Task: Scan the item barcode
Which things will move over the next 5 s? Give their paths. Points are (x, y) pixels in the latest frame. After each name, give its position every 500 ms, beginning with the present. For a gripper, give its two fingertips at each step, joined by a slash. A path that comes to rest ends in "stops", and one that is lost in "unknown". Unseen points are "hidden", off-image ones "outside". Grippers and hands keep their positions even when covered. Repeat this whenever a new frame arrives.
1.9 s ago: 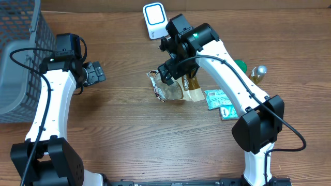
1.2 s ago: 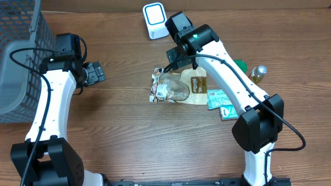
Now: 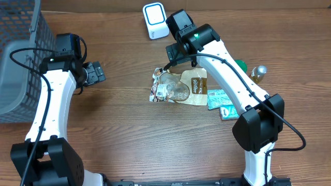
robot's right gripper: (176, 57)/(201, 49) (176, 57)/(201, 49) (176, 57)/(201, 49) (176, 57)/(201, 49) (176, 57)/(201, 49) (176, 57)/(201, 49) (176, 57)/(201, 49) (179, 53)/(205, 45) (227, 23)/(265, 21) (277, 39)/(326, 38) (282, 73)/outside

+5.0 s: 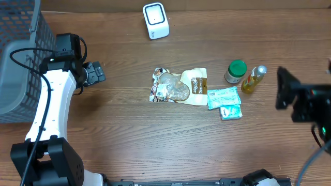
robot's right gripper: (282, 73)/outside (307, 132)/outside (310, 160)/outside (296, 159)/outside (260, 122)/(296, 114) (251, 105)/(285, 95) (235, 103)/(262, 96) (227, 107)/(252, 103) stops

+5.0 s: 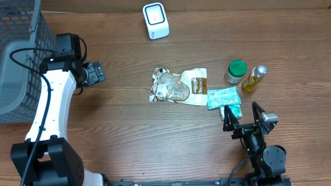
robot's left gripper: (74, 86)/(99, 76) (48, 78)/(79, 65) (40, 105)/(72, 89) (58, 90)/(83, 79) (64, 101)/(86, 93) (75, 115)/(92, 103) (74, 112)/(102, 107) stops

